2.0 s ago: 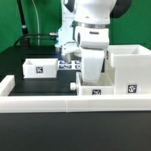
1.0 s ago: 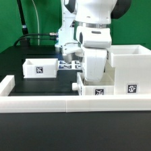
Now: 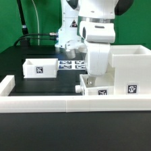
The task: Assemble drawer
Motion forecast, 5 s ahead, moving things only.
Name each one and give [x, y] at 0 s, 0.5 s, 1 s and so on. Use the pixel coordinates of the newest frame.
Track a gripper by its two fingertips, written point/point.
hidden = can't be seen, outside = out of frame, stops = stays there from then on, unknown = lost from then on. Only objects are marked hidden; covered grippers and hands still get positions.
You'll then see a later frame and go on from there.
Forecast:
white drawer tray with knob: [101, 88] [101, 88] [102, 88] [103, 87] [104, 87] [115, 87] [123, 87] stops
gripper: [91, 83]/[88, 78] [79, 71]/[77, 64] [68, 73]/[67, 65] [60, 84]/[59, 74] [73, 89]/[72, 78] [90, 88]/[89, 77] [95, 88]/[94, 77] [83, 82]/[84, 72] [66, 65]/[70, 57] [59, 60]/[65, 53] [51, 56]/[67, 51]

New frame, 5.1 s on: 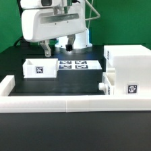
white drawer tray with knob: [41, 68] [41, 68] [41, 68] [41, 68] [41, 68] [41, 68] [41, 68] [41, 68] [44, 67] [47, 64] [50, 61]
gripper: [52, 55]/[70, 51] [53, 56]/[75, 53] [50, 57]/[72, 55] [43, 55]/[64, 54] [44, 56]/[65, 55] [48, 63]/[67, 62] [48, 69]/[67, 68] [51, 69]/[65, 69] [57, 69]/[59, 69] [58, 69]/[59, 69] [63, 60]/[64, 59]

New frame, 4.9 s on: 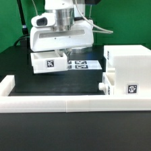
white drawer tray with knob: [49, 62] [51, 57] [55, 57] [60, 57] [66, 59] [73, 62] [77, 64] [83, 65] [86, 67] [91, 69] [92, 69]
gripper: [63, 61]/[64, 61] [64, 56]/[66, 56] [64, 56]/[65, 56] [63, 54]/[64, 53] [63, 57]/[63, 56] [68, 59]/[69, 59] [70, 61]/[70, 61] [74, 63]/[74, 62] [79, 65]/[79, 65] [80, 67]/[80, 67] [82, 67]/[82, 66]

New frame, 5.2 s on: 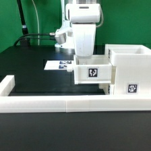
white drawer tray with knob: [92, 70] [93, 71] [94, 72] [95, 72] [97, 72] [99, 72] stops
gripper: [82, 67]/[82, 66] [84, 69]/[83, 69] [84, 69]/[84, 69] [85, 69]/[85, 69] [85, 70]/[85, 69] [89, 70]/[89, 69] [89, 71]/[88, 66] [87, 58]/[85, 52] [74, 53]/[73, 47] [62, 65]/[62, 58] [66, 73]/[67, 64]

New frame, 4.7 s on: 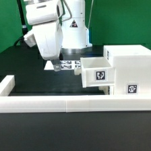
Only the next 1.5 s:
white drawer tray with knob: [99, 72] [99, 72] [111, 71] [122, 71]
gripper: [58, 69]/[60, 61] [71, 74]/[73, 65] [82, 74]/[86, 64] [95, 74]/[98, 64]

